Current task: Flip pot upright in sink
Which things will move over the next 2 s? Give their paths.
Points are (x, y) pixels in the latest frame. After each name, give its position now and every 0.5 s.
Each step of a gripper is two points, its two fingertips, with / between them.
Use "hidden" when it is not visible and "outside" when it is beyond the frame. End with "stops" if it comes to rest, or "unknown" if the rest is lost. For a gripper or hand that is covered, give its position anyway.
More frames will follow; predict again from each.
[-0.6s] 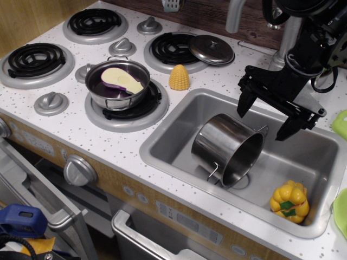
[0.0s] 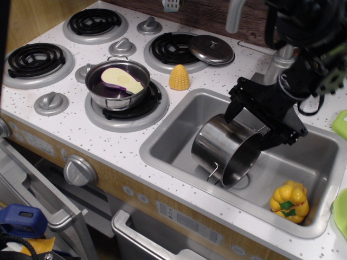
tall stainless steel pot: (228, 150) (228, 150) (227, 148) (224, 143) (220, 136)
black robot gripper: (227, 122)/(258, 149) (228, 130)/(254, 159) (222, 129)/(244, 157) (211, 117)/(229, 138) (201, 113)/(211, 124)

